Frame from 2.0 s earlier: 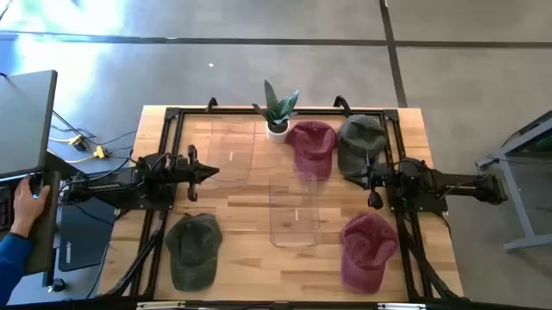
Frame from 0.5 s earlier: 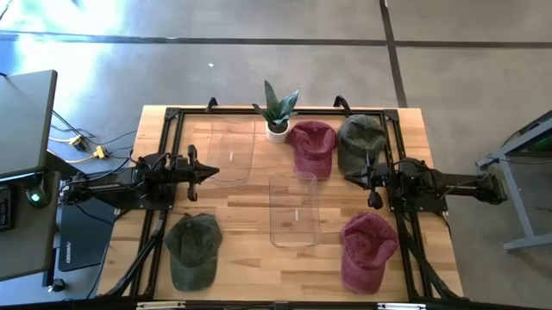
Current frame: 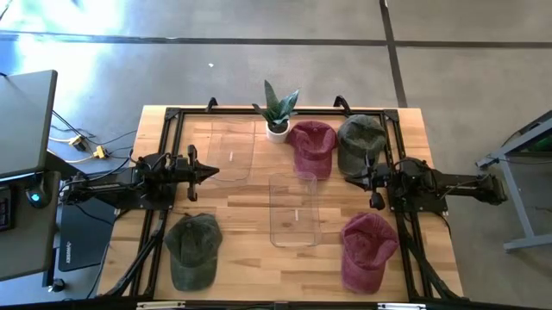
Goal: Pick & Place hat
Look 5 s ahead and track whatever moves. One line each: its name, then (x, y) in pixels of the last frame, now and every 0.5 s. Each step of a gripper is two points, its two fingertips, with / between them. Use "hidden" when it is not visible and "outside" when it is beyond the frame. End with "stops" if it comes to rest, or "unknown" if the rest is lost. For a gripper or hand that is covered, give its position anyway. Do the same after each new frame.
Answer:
robot's right gripper: (345, 179)/(345, 179) (345, 171)/(345, 171) (352, 171)/(352, 171) (344, 182)/(344, 182) (340, 214)/(340, 214) (337, 246)/(337, 246) (333, 288)/(333, 276) (357, 300)/(360, 285) (356, 300)/(362, 281) (348, 292)/(350, 275) (344, 286)/(345, 270)

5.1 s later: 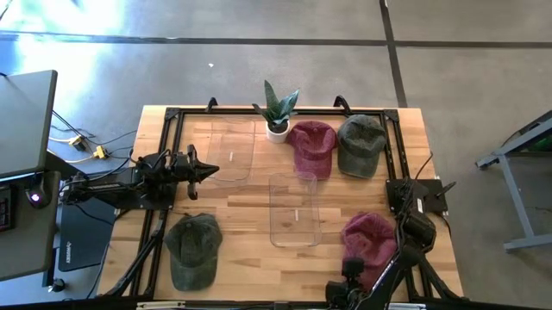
maroon baseball cap: (367, 251) (372, 242) (375, 230) (375, 229) (375, 229) (375, 229) (374, 228) (375, 226) (374, 221) (373, 217) (373, 213)
robot's right gripper: (346, 285)/(347, 269) (359, 277)/(361, 263) (364, 264)/(364, 263) (344, 265)/(344, 265) (368, 290)/(368, 286) (385, 287)/(383, 271) (376, 283)/(373, 268) (379, 272)/(377, 259) (381, 267)/(378, 253) (374, 256)/(370, 249) (353, 249)/(353, 248)

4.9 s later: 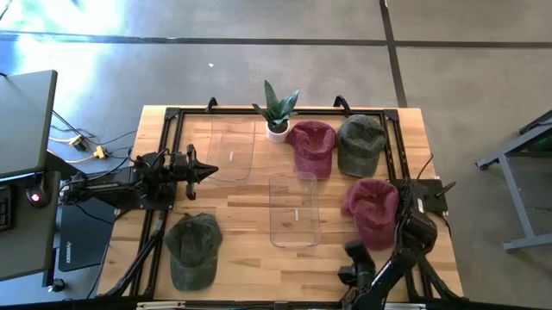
maroon baseball cap: (373, 213) (373, 213) (373, 213) (371, 213) (363, 213) (360, 205) (348, 205) (348, 204) (329, 198) (309, 144) (279, 153)
clear plastic container: (295, 209) (295, 209) (295, 209) (295, 209) (295, 209) (295, 209) (295, 209) (287, 211) (285, 211) stops
robot's right gripper: (359, 247)/(359, 247) (363, 270)/(363, 269) (384, 262)/(387, 247) (384, 248)/(382, 233) (377, 254)/(375, 239) (373, 235)/(377, 224) (365, 230)/(366, 229) (362, 232)/(362, 232) (352, 215)/(352, 215) (338, 150)/(339, 150) (294, 179)/(294, 179)

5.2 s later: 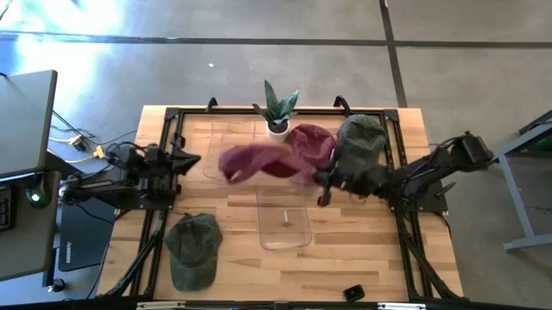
maroon baseball cap: (267, 163) (272, 144) (278, 126) (282, 116) (279, 118) (279, 124) (280, 129) stops
robot's left gripper: (200, 156)/(200, 156) (242, 138)/(242, 138) (260, 108)/(260, 108) (257, 91)/(257, 91) (236, 101)/(236, 101) (262, 117)/(262, 117) (277, 98)/(277, 98) (267, 116)/(267, 116) (250, 122)/(250, 122) (271, 105)/(271, 105) (272, 117)/(272, 117)
robot's right gripper: (303, 165)/(303, 164) (306, 140)/(307, 139) (304, 144)/(304, 143) (308, 136)/(309, 135) (308, 138)/(308, 138) (306, 140)/(307, 140) (302, 152)/(302, 152) (306, 143)/(306, 143) (305, 146)/(305, 146) stops

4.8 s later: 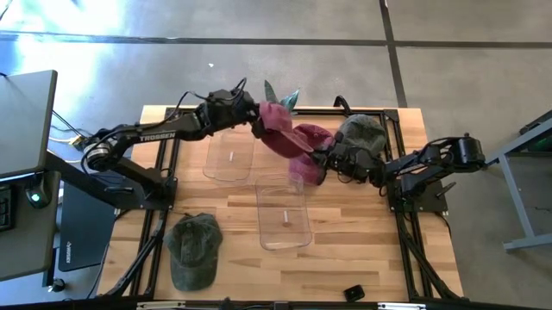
maroon baseball cap: (282, 131) (279, 134) (277, 137) (275, 140) (274, 144) (272, 146) (270, 149) (269, 150) (270, 153) (264, 174) (263, 185)
robot's left gripper: (270, 107)/(270, 107) (255, 119)/(255, 119) (274, 113)/(274, 113) (274, 104)/(274, 104) (266, 115)/(268, 127) (243, 118)/(246, 133) (236, 117)/(239, 133) (252, 119)/(253, 131) (261, 125)/(261, 125) (265, 154)/(265, 154) (265, 176)/(265, 176)
robot's right gripper: (303, 149)/(304, 149) (304, 148)/(304, 148) (301, 154)/(301, 153) (299, 157)/(300, 157) (300, 157)/(300, 156) (300, 158)/(300, 157) (299, 158)/(300, 158) (299, 161)/(299, 160) (300, 166)/(301, 160) (317, 159)/(320, 142) (291, 163)/(286, 143)

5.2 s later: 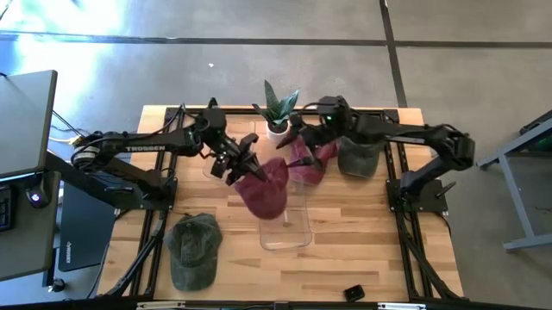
maroon baseball cap: (263, 189) (263, 192) (265, 193) (271, 185) (278, 177) (278, 182) (278, 187) (280, 188) (281, 191) (281, 195) (281, 201)
robot's left gripper: (265, 182)/(265, 182) (268, 180)/(268, 180) (270, 181)/(270, 181) (275, 166)/(274, 169) (268, 135)/(267, 144) (256, 146)/(256, 150) (256, 186)/(256, 186) (262, 179)/(262, 179) (274, 171)/(273, 183) (279, 182)/(276, 196) (279, 194)/(278, 196)
robot's right gripper: (283, 167)/(275, 149) (279, 175)/(269, 159) (281, 182)/(271, 169) (277, 174)/(276, 172) (290, 164)/(290, 163) (284, 174)/(284, 174) (290, 181)/(290, 181) (291, 182)/(291, 180) (298, 181)/(298, 168) (299, 188)/(299, 173) (296, 198)/(293, 182)

